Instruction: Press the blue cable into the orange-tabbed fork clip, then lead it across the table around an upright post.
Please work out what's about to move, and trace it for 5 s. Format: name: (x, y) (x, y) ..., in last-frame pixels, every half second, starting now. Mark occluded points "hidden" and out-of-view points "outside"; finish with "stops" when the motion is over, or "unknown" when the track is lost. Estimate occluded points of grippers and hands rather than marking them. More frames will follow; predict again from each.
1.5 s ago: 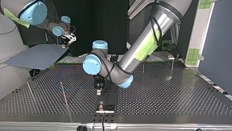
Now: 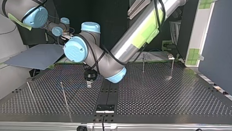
robot's left gripper: (91, 84) (80, 87) (70, 83) (66, 79) (69, 81) (75, 82) (75, 82) (77, 80) (76, 80) (76, 82) (79, 81)

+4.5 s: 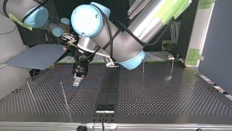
robot's left gripper: (76, 82) (79, 81) (83, 75) (89, 68) (94, 62) (104, 54) (113, 48) (123, 44) (132, 43) (133, 38) (133, 39)

